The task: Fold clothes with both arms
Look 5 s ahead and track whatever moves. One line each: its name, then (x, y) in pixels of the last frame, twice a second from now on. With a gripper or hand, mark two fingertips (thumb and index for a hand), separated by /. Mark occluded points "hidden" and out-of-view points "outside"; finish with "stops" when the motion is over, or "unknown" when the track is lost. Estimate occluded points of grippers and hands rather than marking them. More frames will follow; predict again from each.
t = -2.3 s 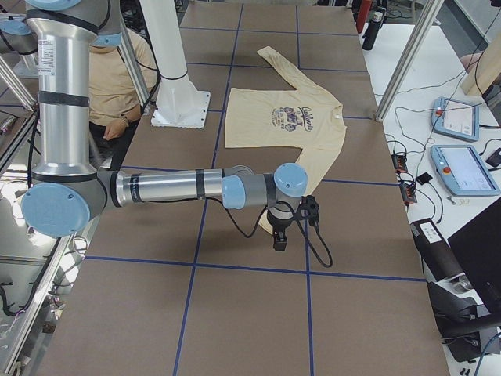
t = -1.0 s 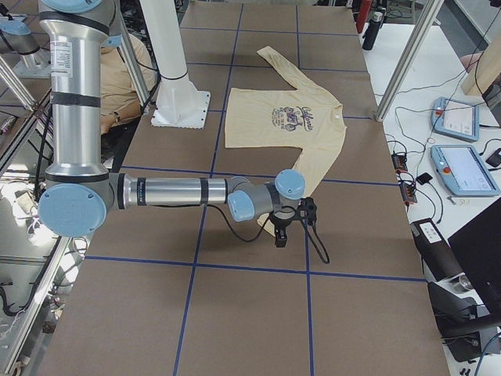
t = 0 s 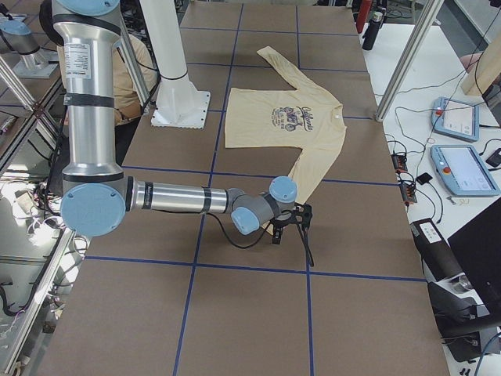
hand on the left: outside outside (47, 40)/(39, 41) (47, 40)/(39, 41) (47, 40)/(40, 41) (48, 40)/(40, 41) (47, 40)/(39, 41) (47, 41)/(39, 42) (50, 43)/(43, 44) (62, 51)/(56, 48) (70, 64)/(65, 62)
robot's right gripper: (279, 221)/(276, 240) (278, 220)/(275, 239) (278, 222)/(276, 237) (278, 225)/(275, 238) (277, 226)/(275, 239) (277, 230)/(276, 239) (277, 231)/(276, 239) (277, 234)/(277, 234) (288, 200)/(288, 200) (307, 137)/(307, 137) (307, 98)/(307, 98)

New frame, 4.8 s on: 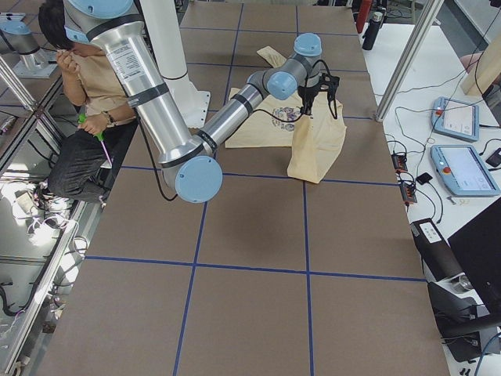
hand on the left: (69, 55)/(63, 51) (72, 75)/(68, 75) (76, 96)/(72, 99) (79, 117)/(77, 123) (80, 117)/(78, 124) (81, 117)/(79, 125) (82, 117)/(80, 125) (83, 117)/(81, 125) (84, 117)/(82, 125) (86, 117)/(83, 125) (82, 100)/(76, 103)
hand on the right: (83, 121)/(80, 128) (83, 120)/(79, 127) (82, 119)/(79, 126) (82, 118)/(78, 125) (83, 117)/(80, 123) (85, 116)/(81, 122) (85, 115)/(82, 122) (86, 115)/(84, 121) (87, 114)/(85, 121) stops
robot's left gripper: outside outside outside outside (281, 4)/(279, 7) (278, 17)/(277, 20) (276, 27)/(275, 31) (272, 36)/(272, 40) (272, 41)/(272, 45) (270, 45)/(270, 48) (269, 46)/(269, 48)
robot's right gripper: (308, 114)/(308, 114) (305, 79)/(305, 79) (302, 68)/(302, 68) (303, 64)/(302, 69) (304, 49)/(300, 63) (295, 73)/(289, 88) (288, 96)/(281, 111) (284, 106)/(276, 121) stops

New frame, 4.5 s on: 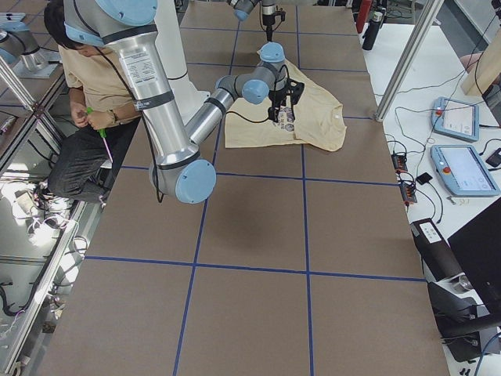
hand on the left: (86, 117)/(83, 125) (82, 100)/(76, 103) (78, 84)/(70, 83) (77, 83)/(69, 81) (76, 81)/(67, 79) (75, 80)/(67, 77) (76, 79)/(67, 77) (76, 81)/(68, 79) (69, 73)/(61, 70) (47, 39)/(39, 33) (48, 42)/(40, 35)
robot's left gripper: (270, 45)/(270, 48) (269, 46)/(269, 48) (269, 46)/(269, 48) (269, 47)/(268, 49) (268, 48)/(268, 48) (269, 48)/(269, 48) (284, 55)/(284, 55) (301, 74)/(301, 74) (311, 88)/(311, 88) (315, 91)/(315, 91) (315, 92)/(315, 92)
robot's right gripper: (284, 107)/(276, 122) (284, 107)/(276, 122) (284, 106)/(277, 121) (284, 106)/(277, 121) (284, 106)/(277, 121) (286, 107)/(278, 122) (289, 118)/(283, 133) (294, 141)/(288, 157) (297, 158)/(292, 173) stops

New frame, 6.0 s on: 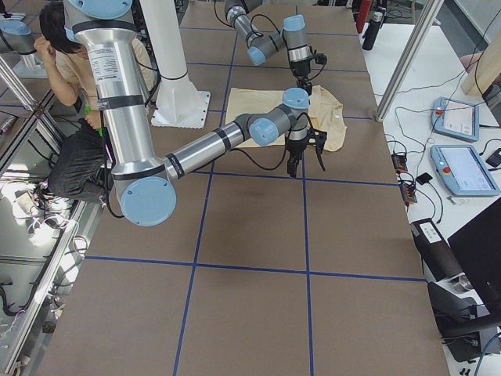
green-handled pink stick: (101, 132) (100, 133) (99, 133) (99, 136) (99, 138) (99, 141) stops
hand on the left: (50, 47)/(45, 40) (51, 47)/(45, 40) (53, 50)/(47, 44) (71, 79)/(70, 79) (90, 107)/(93, 114) (97, 118)/(102, 126) (93, 122)/(96, 129) (86, 126)/(84, 136) (78, 131)/(73, 144) stops
hand on the right: (89, 113)/(86, 119) (88, 113)/(86, 119) (88, 114)/(85, 120) (88, 117)/(85, 124) (89, 120)/(85, 127) (88, 124)/(83, 131) (87, 126)/(81, 133) (85, 126)/(79, 132) stops
robot's left gripper: (307, 105)/(308, 105) (303, 98)/(308, 101) (289, 76)/(292, 76) (287, 68)/(290, 68) stops
robot's right gripper: (299, 160)/(293, 176) (299, 156)/(293, 172) (283, 136)/(274, 152) (249, 130)/(239, 144) (234, 137)/(223, 149) (233, 138)/(223, 149) (233, 139)/(223, 150) (232, 140)/(223, 150) (231, 142)/(223, 151) stops

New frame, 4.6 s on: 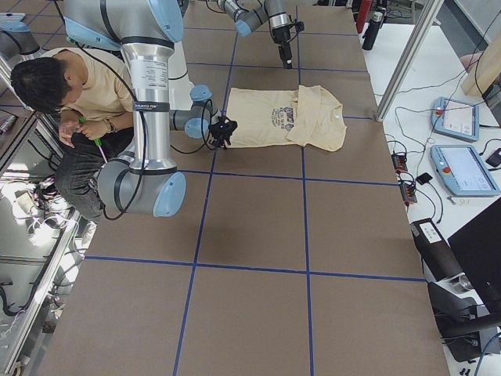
hand on the left: (77, 132)/(72, 146) (77, 132)/(75, 144) (78, 132)/(77, 143) (78, 132)/(80, 142) (83, 132)/(85, 142) (86, 131)/(90, 140) (89, 129)/(93, 139) (90, 128)/(96, 138) stops
hand on the right: (83, 124)/(78, 131) (83, 123)/(78, 130) (84, 123)/(79, 129) (84, 122)/(79, 128) (88, 122)/(85, 128) stops
robot's left gripper: (287, 69)/(290, 70) (287, 69)/(290, 70) (287, 69)/(290, 70) (286, 71)/(289, 71) (267, 77)/(272, 79) (245, 79)/(249, 83) (234, 78)/(240, 84) (226, 82)/(232, 87) (225, 86)/(228, 91) stops
robot's right gripper: (229, 145)/(226, 149) (229, 144)/(225, 149) (228, 145)/(226, 147) (227, 143)/(226, 144) (220, 142)/(220, 142) (214, 141)/(214, 141) stops

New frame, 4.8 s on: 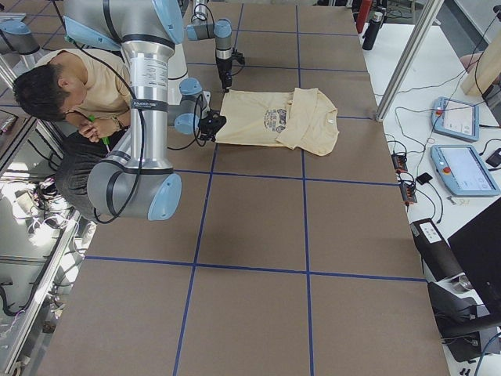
cream long-sleeve shirt: (279, 120) (279, 120) (277, 119) (273, 116) (275, 115) (283, 117) (291, 119) (296, 121) stops
hand on the left: (92, 129)/(98, 139) (92, 129)/(98, 139) (93, 129)/(99, 139) (93, 129)/(99, 139) (92, 129)/(98, 138) (88, 125)/(91, 133) (83, 122)/(85, 128) (81, 122)/(81, 128) (81, 127)/(81, 134) (81, 131)/(80, 141) (80, 132)/(79, 143)
robot's left gripper: (224, 89)/(227, 93) (226, 91)/(226, 91) (226, 86)/(226, 86) (221, 73)/(221, 73) (225, 64)/(225, 64) (261, 60)/(261, 60) (279, 64)/(279, 64) (294, 67)/(294, 67) (300, 63)/(300, 63) (296, 58)/(296, 58) (291, 53)/(291, 53)
robot's right gripper: (214, 141)/(214, 141) (214, 140)/(214, 141) (215, 138)/(215, 138) (210, 129)/(210, 129) (221, 123)/(221, 124) (266, 119)/(266, 119) (296, 123)/(295, 123) (316, 122)/(316, 123) (320, 124)/(320, 124) (305, 120)/(305, 120) (295, 115)/(295, 116)

